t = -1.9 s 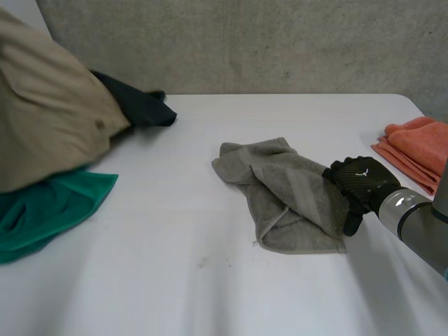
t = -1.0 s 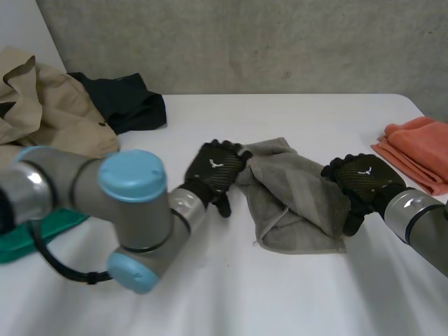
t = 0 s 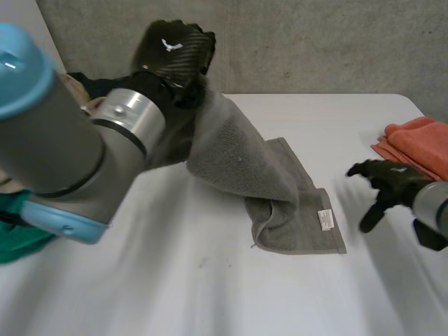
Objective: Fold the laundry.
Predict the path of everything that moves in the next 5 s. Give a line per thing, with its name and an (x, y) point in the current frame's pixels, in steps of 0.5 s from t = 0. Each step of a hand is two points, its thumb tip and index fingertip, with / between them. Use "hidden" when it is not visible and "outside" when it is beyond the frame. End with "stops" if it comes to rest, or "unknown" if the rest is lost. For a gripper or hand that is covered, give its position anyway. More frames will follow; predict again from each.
gray towel: (246, 167) (224, 170) (218, 171) (217, 171) (217, 179) (217, 187) (217, 192) (216, 191) (214, 190) (210, 192) (208, 193)
left robot hand: (195, 98)/(204, 76) (149, 101)/(159, 80) (142, 105)/(153, 84) (139, 109)/(150, 90) (129, 125)/(141, 107) (120, 140)/(132, 125) (114, 148)/(126, 135) (113, 145)/(125, 132) (112, 146)/(124, 132) (105, 152)/(118, 139) (102, 154)/(115, 142)
right robot hand: (364, 230)/(348, 174) (320, 257)/(298, 207) (323, 257)/(302, 211) (322, 236)/(304, 198) (334, 224)/(313, 180) (347, 212)/(322, 161) (344, 211)/(318, 164) (318, 227)/(296, 197) (308, 213)/(293, 188) (322, 210)/(306, 182) (321, 211)/(305, 182)

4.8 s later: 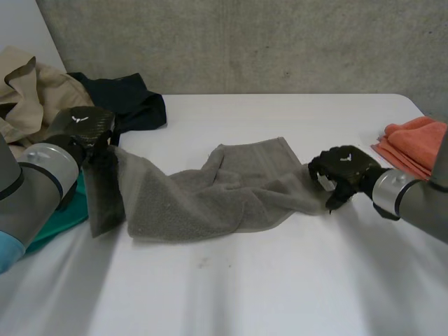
gray towel: (209, 193) (206, 192) (226, 197) (251, 127) (248, 82) (256, 191) (253, 196) (252, 194) (253, 192) (255, 116) (254, 99)
left robot hand: (102, 155)/(114, 143) (102, 153)/(115, 141) (109, 169)/(119, 154) (120, 192)/(127, 175) outside (148, 201)/(161, 169) (159, 257)/(180, 206) (170, 230)/(186, 204) (155, 211)/(170, 192) outside outside
right robot hand: (330, 208)/(314, 178) (313, 206)/(299, 182) (339, 191)/(327, 176) (387, 183)/(373, 172) outside (361, 184)/(349, 168) (355, 194)/(343, 176) (349, 204)/(337, 186) (365, 216)/(348, 197) outside outside

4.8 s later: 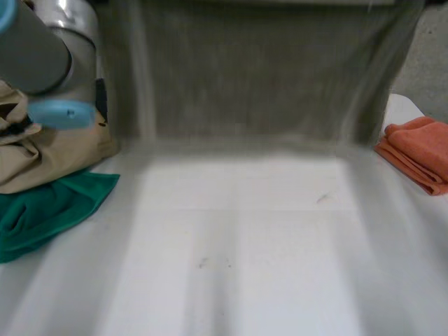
gray towel: (255, 70) (253, 142) (256, 177) (263, 185) (270, 193) (271, 194) (273, 194) (267, 189) (260, 184) (252, 178) (293, 186)
left robot hand: outside (141, 208)/(153, 186) (143, 202)/(155, 181) (147, 192)/(159, 172) (150, 182)/(163, 162) (147, 179)/(159, 160) (143, 177)/(154, 159) (140, 179)/(152, 152) (136, 183)/(151, 144) (133, 186)/(150, 136) (131, 180)/(149, 116)
right robot hand: outside (369, 211)/(354, 192) (367, 199)/(352, 176) (364, 181)/(349, 148) (361, 162)/(345, 120) (368, 174)/(356, 146) (375, 187)/(366, 171) (380, 192)/(371, 176) (384, 194)/(375, 177) (389, 197)/(379, 178) (417, 184)/(412, 158)

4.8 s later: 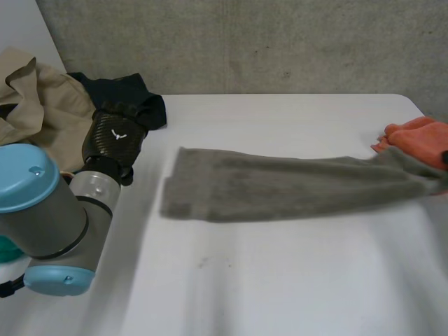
gray towel: (298, 184) (286, 188) (273, 193) (271, 193) (259, 194) (244, 196) (243, 197) (241, 196) (237, 192) (237, 190) (237, 187)
left robot hand: (127, 182)/(143, 119) (140, 177)/(158, 111) (153, 172)/(173, 103) (194, 188)/(217, 124) (175, 190)/(195, 125) (176, 198)/(193, 133) (204, 226)/(220, 168) (213, 184)/(251, 116) (223, 192)/(268, 123) stops
right robot hand: (447, 183)/(447, 165) (363, 186)/(351, 146) (278, 188)/(256, 128) (325, 203)/(305, 160) (292, 195)/(269, 155) (249, 210)/(223, 154) (267, 216)/(250, 165) (268, 223)/(242, 163) (254, 227)/(233, 181) (254, 227)/(231, 181) (252, 219)/(231, 179)

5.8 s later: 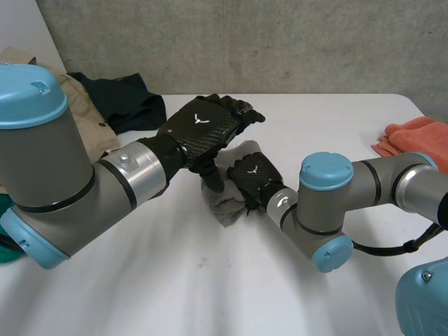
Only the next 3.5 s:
gray towel: (237, 182) (334, 92) (422, 85) (423, 137) stops
tan garment: (48, 125) (48, 125) (48, 125) (48, 125) (48, 125) (48, 126) (86, 119) (173, 168)
black garment: (109, 105) (109, 105) (109, 105) (109, 105) (109, 105) (109, 105) (101, 103) (93, 106)
left robot hand: (219, 189)/(263, 119) (205, 171)/(247, 97) (203, 171)/(243, 98) (199, 171)/(237, 99) (172, 156)/(206, 84) (49, 138)/(61, 85) (113, 95)/(124, 63) (187, 110)/(205, 54)
right robot hand: (250, 208)/(231, 176) (346, 109)/(333, 86) (447, 104)/(440, 80) (447, 144)/(443, 119) outside (316, 176)/(291, 111) (332, 187)/(310, 124) (344, 192)/(322, 129)

